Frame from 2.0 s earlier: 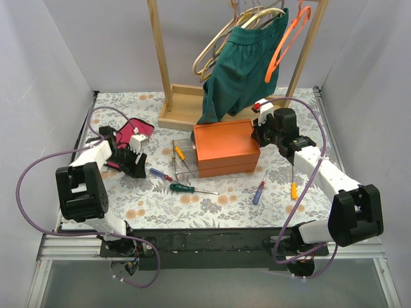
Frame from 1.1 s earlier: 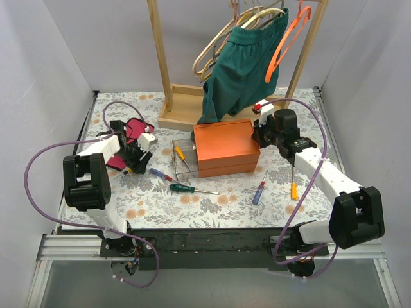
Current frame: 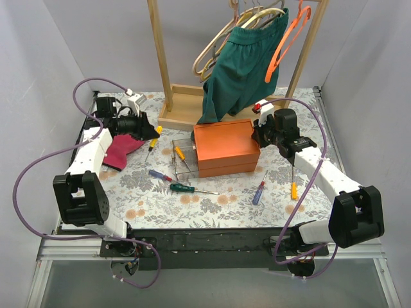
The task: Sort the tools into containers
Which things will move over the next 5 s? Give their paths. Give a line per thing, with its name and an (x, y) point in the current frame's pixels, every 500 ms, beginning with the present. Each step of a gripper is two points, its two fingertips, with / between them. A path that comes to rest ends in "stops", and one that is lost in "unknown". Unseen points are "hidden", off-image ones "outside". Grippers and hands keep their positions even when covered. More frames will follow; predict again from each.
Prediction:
yellow and black screwdriver: (153, 144) (181, 142) (193, 160) hidden hidden (191, 164) (191, 164) (191, 164) (191, 164) (191, 164) hidden
blue and red screwdriver: (164, 177) (164, 177) (164, 177) (164, 177) (164, 177) (164, 177) (158, 179) (163, 155) (177, 145) (191, 160) (194, 162)
robot's left gripper: (158, 134)/(160, 135) (185, 131)/(188, 130) (179, 143)/(191, 140) (149, 132)/(161, 144) (156, 158)/(159, 171) (160, 174)/(160, 182) (151, 182)/(151, 186) (155, 153)/(157, 155) (179, 149)/(182, 149) (171, 150)/(182, 150) (173, 174)/(176, 187)
robot's right gripper: (253, 135)/(253, 135) (253, 135)/(253, 135) (254, 136)/(254, 136) (255, 137)/(258, 136) (251, 141)/(260, 134) (251, 140)/(260, 134) (251, 140)/(260, 134) (250, 141)/(259, 135) (251, 143)/(260, 138) stops

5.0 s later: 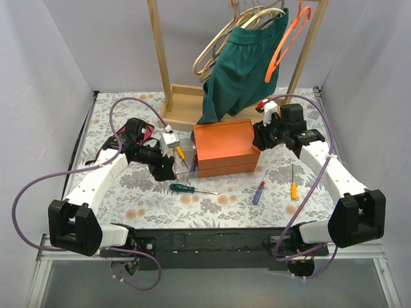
green screwdriver: (193, 189) (193, 189) (193, 189) (189, 196) (180, 196) (167, 173) (176, 159) (180, 162) (183, 154) (189, 154) (195, 160)
robot's left gripper: (172, 166)/(176, 178) (186, 179)/(186, 194) (189, 186)/(189, 199) (183, 194)/(182, 203) (175, 188)/(175, 195) (158, 176)/(162, 180) (173, 162)/(177, 164) (175, 164)/(180, 165) (182, 160)/(186, 160) (186, 149)/(192, 149) (154, 131)/(162, 131)
robot's right gripper: (253, 142)/(262, 136) (255, 146)/(264, 141) (255, 146)/(264, 140) (255, 146)/(264, 140) (254, 145)/(263, 140) (255, 146)/(264, 140) (255, 147)/(264, 142) (257, 148)/(266, 142) (257, 148)/(267, 142) (258, 148)/(269, 141) (266, 175)/(268, 160)

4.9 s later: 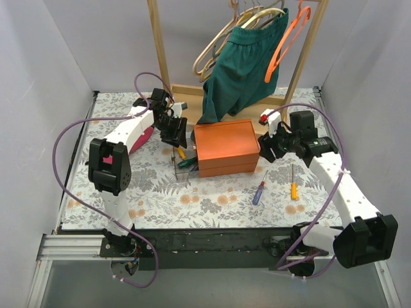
blue and red screwdriver: (196, 164) (196, 164) (196, 164) (196, 164) (196, 164) (196, 164) (196, 164) (198, 165) (203, 168) stops
blue and red screwdriver: (260, 189) (260, 189) (260, 189) (259, 189) (234, 165) (197, 144) (176, 140) (175, 143) (182, 145) (191, 150) (197, 154)
yellow-orange screwdriver: (184, 158) (184, 158) (184, 158) (184, 158) (184, 158) (184, 158) (184, 158) (185, 159) (190, 161) stops
clear plastic drawer: (186, 159) (186, 159) (186, 159) (186, 159) (186, 159) (186, 159) (186, 159) (188, 160) (193, 163) stops
orange drawer box: (227, 148) (227, 148) (227, 148) (227, 148) (227, 148) (227, 148) (227, 148) (228, 148) (234, 151) stops
robot's left gripper: (179, 146)/(186, 147) (151, 129)/(159, 129) (128, 138)/(137, 137) (122, 140)/(131, 138) (126, 139)/(135, 136) (127, 141)/(136, 138) (125, 144)/(133, 141) (123, 145)/(132, 141) (124, 141)/(132, 138) (126, 142)/(134, 138) (134, 139)/(143, 135)
robot's right gripper: (259, 153)/(269, 143) (267, 188)/(264, 175) (265, 193)/(258, 183) (258, 194)/(258, 194) (227, 161)/(227, 161) (186, 138)/(186, 137) (170, 140)/(170, 140) (173, 141)/(173, 140) (181, 144)/(185, 141) (180, 147)/(183, 145) (227, 139)/(237, 126)

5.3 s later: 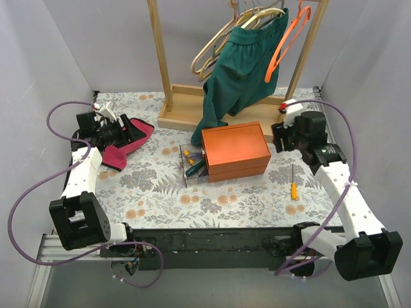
orange screwdriver: (293, 184) (293, 184) (293, 184) (280, 171) (235, 165) (211, 161) (191, 156) (191, 161) (191, 162) (192, 161) (199, 160)
clear plastic drawer: (195, 164) (195, 164) (195, 164) (195, 164) (195, 164) (195, 164) (195, 164) (195, 164) (195, 164) (196, 164) (203, 163)
robot's left gripper: (136, 138)/(145, 134) (135, 138)/(144, 134) (132, 139)/(142, 134) (131, 134)/(141, 129) (131, 128)/(140, 123) (128, 131)/(139, 128) (127, 133)/(138, 129) (137, 137)/(146, 133) (166, 152)/(167, 152) (180, 156)/(181, 156) (194, 154)/(195, 154)
robot's right gripper: (273, 140)/(288, 134) (289, 180)/(301, 179) (292, 185)/(295, 185) (292, 157)/(292, 157) (230, 168)/(230, 168) (191, 157)/(191, 157) (188, 155)/(193, 149) (198, 149)/(204, 143) (249, 138)/(249, 138) (248, 142)/(248, 142) (248, 143)/(248, 143)

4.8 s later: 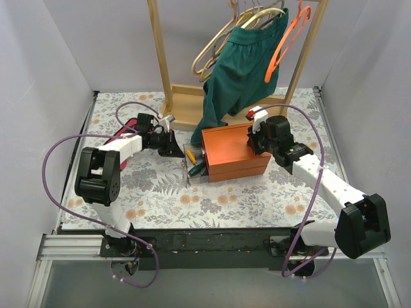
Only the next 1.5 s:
green screwdriver: (204, 164) (214, 164) hidden hidden
orange screwdriver: (194, 161) (205, 159) hidden hidden
yellow-orange screwdriver: (194, 161) (205, 159) hidden hidden
clear plastic drawer: (198, 164) (210, 162) (217, 160) (218, 160)
robot's left gripper: (185, 156)/(185, 156) (198, 155)/(199, 155) (206, 154)/(206, 154) (185, 160)/(197, 157)
robot's right gripper: (248, 142)/(248, 142) (248, 142)/(248, 142) (247, 141)/(247, 141) (250, 144)/(257, 139)

